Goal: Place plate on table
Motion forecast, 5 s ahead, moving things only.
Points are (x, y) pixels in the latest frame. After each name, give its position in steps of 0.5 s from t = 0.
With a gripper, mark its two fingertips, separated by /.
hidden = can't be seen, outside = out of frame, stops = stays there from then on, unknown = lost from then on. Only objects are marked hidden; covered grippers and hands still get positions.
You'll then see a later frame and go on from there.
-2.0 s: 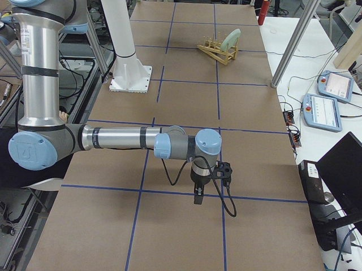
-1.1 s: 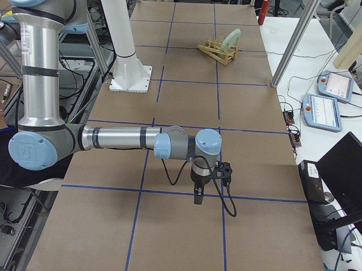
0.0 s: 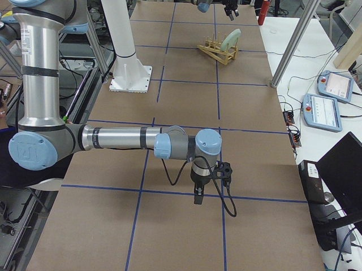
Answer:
pale green plate: (230, 41) (230, 41) (230, 41) (230, 41) (230, 41) (230, 40) (230, 38) (232, 30) (232, 20) (223, 22) (210, 35)
right gripper: (232, 20)/(238, 15) (232, 26)/(237, 21) (231, 31)/(236, 27) (232, 33)/(235, 30) (233, 32)/(235, 31) (233, 32)/(234, 31) (232, 29)/(234, 28) (234, 20)/(235, 19) (234, 9)/(235, 9) (225, 15)/(226, 15) (209, 34)/(210, 33)

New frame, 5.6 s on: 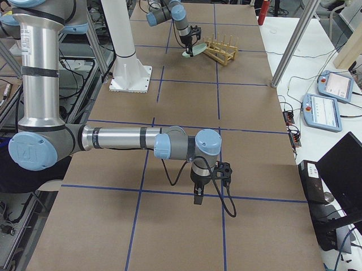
pale green plate: (195, 50) (196, 59) (199, 62) stops
right gripper: (191, 56)/(192, 55) (190, 65)/(190, 64) (189, 70)/(192, 64) (191, 60)/(195, 52) (196, 50)/(199, 42) outside outside outside outside outside outside

